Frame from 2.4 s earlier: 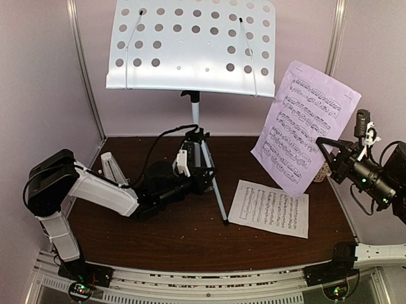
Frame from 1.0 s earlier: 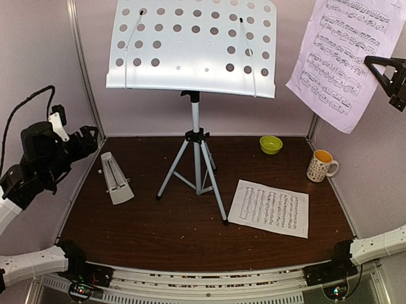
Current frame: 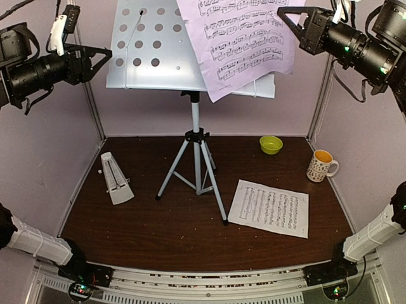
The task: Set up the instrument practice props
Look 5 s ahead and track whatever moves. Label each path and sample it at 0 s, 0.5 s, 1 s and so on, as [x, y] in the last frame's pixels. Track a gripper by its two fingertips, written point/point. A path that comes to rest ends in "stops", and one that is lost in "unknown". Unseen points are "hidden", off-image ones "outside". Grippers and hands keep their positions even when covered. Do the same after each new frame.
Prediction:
purple sheet music: [238, 35] [222, 20] [206, 16] [205, 15] [204, 20] [197, 27] [184, 32] [171, 30] [156, 36] [152, 37] [153, 38]
left gripper: [112, 54]/[112, 52] [132, 51]/[131, 48] [135, 44]/[134, 41] [134, 43]/[133, 40] [132, 42]/[131, 40] [130, 42]/[129, 40] [129, 42]/[128, 41] [130, 42]/[129, 41] [130, 42]/[129, 41] [130, 42]/[129, 41] [127, 39]/[120, 38]
right gripper: [277, 11]/[279, 11] [259, 2]/[261, 2] [243, 1]/[245, 1] [242, 0]/[244, 1] [240, 4]/[242, 4] [230, 12]/[232, 12] [213, 21]/[215, 20] [199, 18]/[201, 18] [181, 19]/[182, 19] [168, 20]/[174, 21] [164, 22]/[180, 26]

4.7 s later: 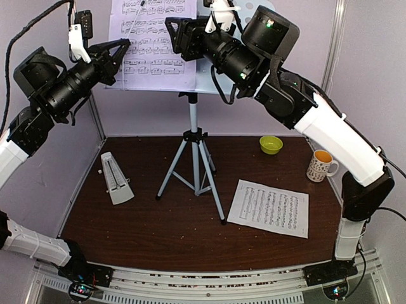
white sheet music: [270, 208] [270, 208] [270, 208] [270, 208] [270, 208] [270, 208] [270, 208] [270, 208] [269, 211] [263, 248] [262, 261]
left gripper: [130, 42]/[129, 41] [125, 37]/[116, 36] [112, 36]/[95, 35] [134, 113]/[119, 93] [171, 177]/[162, 147] [201, 211]/[195, 180] [215, 216]/[210, 187] [215, 214]/[211, 184] [215, 214]/[211, 184] [218, 220]/[211, 192] [217, 239]/[214, 212]
right gripper: [166, 20]/[177, 22] [163, 23]/[182, 27] [177, 13]/[204, 23] [206, 81]/[230, 61] [229, 154]/[252, 134] [241, 190]/[257, 178] [235, 183]/[240, 177] [232, 196]/[235, 193] [235, 211]/[237, 209] [231, 239]/[233, 236] [239, 237]/[241, 235]

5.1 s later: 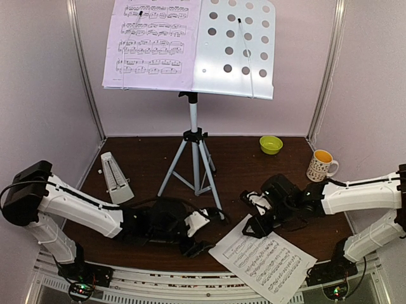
white sheet music: [263, 260] [260, 258] [257, 255] [256, 252] [256, 252] [256, 248] [260, 232] [247, 199] [209, 177] [236, 177] [249, 177]
left gripper: [216, 245]/[214, 219] [224, 247]/[218, 230] [231, 249]/[222, 242] [234, 252]/[225, 248] [230, 258]/[225, 253] [230, 253]/[227, 251] [225, 227]/[223, 225] [213, 216]/[211, 214] [206, 197]/[205, 195] [239, 192]/[237, 191] [253, 193]/[251, 192]
right gripper: [242, 232]/[245, 231] [241, 230]/[244, 228] [240, 228]/[243, 226] [238, 226]/[241, 224] [238, 226]/[240, 224] [239, 221]/[241, 219] [251, 171]/[253, 169] [287, 138]/[289, 137] [289, 146]/[292, 143] [265, 168]/[269, 163] [243, 169]/[248, 161]

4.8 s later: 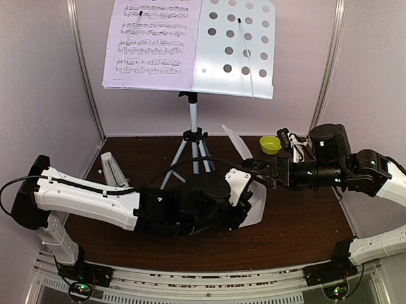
white sheet music: [246, 178] [256, 175] [263, 190] [269, 197] [270, 210] [277, 221] [271, 219] [260, 219] [251, 222] [249, 222] [248, 222]
left gripper: [252, 193]/[251, 192] [253, 193]/[251, 191] [259, 197]/[257, 193] [258, 201]/[251, 190] [254, 208]/[242, 196] [244, 215]/[233, 208] [242, 221]/[231, 215] [239, 230]/[229, 222] [234, 239]/[224, 228] [243, 242]/[227, 232] [241, 234]/[221, 232]
right gripper: [242, 168]/[247, 161] [244, 170]/[249, 162] [254, 173]/[259, 167] [266, 171]/[270, 166] [281, 178]/[285, 176] [285, 196]/[288, 193] [270, 204]/[272, 201] [257, 210]/[260, 207] [249, 216]/[251, 214] stops

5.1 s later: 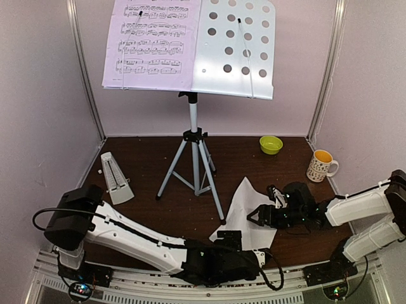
white sheet music: [247, 222] [246, 222] [246, 223] [248, 223] [262, 207] [242, 190] [230, 161] [233, 146] [247, 149] [266, 153] [260, 181]
left gripper: [239, 232]/[219, 232] [244, 235]/[224, 233] [251, 237]/[233, 236] [252, 234]/[241, 233] [238, 204]/[234, 203] [209, 188]/[207, 187] [194, 176]/[192, 175] [191, 168]/[189, 167] [188, 175]/[181, 167] [174, 183]/[159, 161] [197, 200]/[192, 168]
right gripper: [247, 218]/[249, 216] [247, 219]/[249, 217] [247, 220]/[249, 218] [252, 223]/[255, 220] [286, 177]/[293, 175] [300, 175]/[308, 165] [297, 180]/[299, 167] [282, 163]/[289, 165] [284, 154]/[288, 155] [294, 159]/[296, 158] [293, 176]/[295, 175]

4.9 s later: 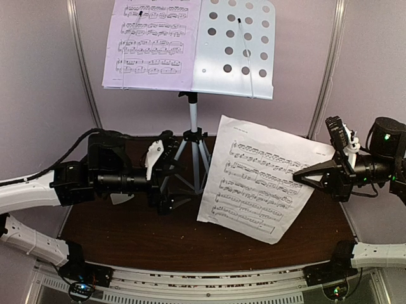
white sheet music: [260, 179] [261, 189] [263, 178] [260, 168] [245, 91] [192, 51] [170, 31] [182, 34] [181, 33] [180, 32] [187, 28]
left gripper: [192, 199]/[184, 167] [210, 202]/[213, 172] [217, 203]/[208, 173] [224, 183]/[217, 175] [204, 103]/[202, 101] [157, 48]/[155, 47] [140, 21]/[138, 20] [154, 25]/[152, 24] [153, 23]/[151, 22] [151, 22]/[150, 20] [159, 18]/[157, 17]
right gripper: [292, 177]/[294, 175] [295, 175]/[297, 174] [297, 170]/[299, 169] [296, 160]/[298, 159] [305, 96]/[308, 88] [283, 57]/[294, 58] [258, 35]/[272, 40] [242, 36]/[250, 39] [238, 40]/[244, 41] [236, 41]/[240, 41] [240, 42]/[242, 41]

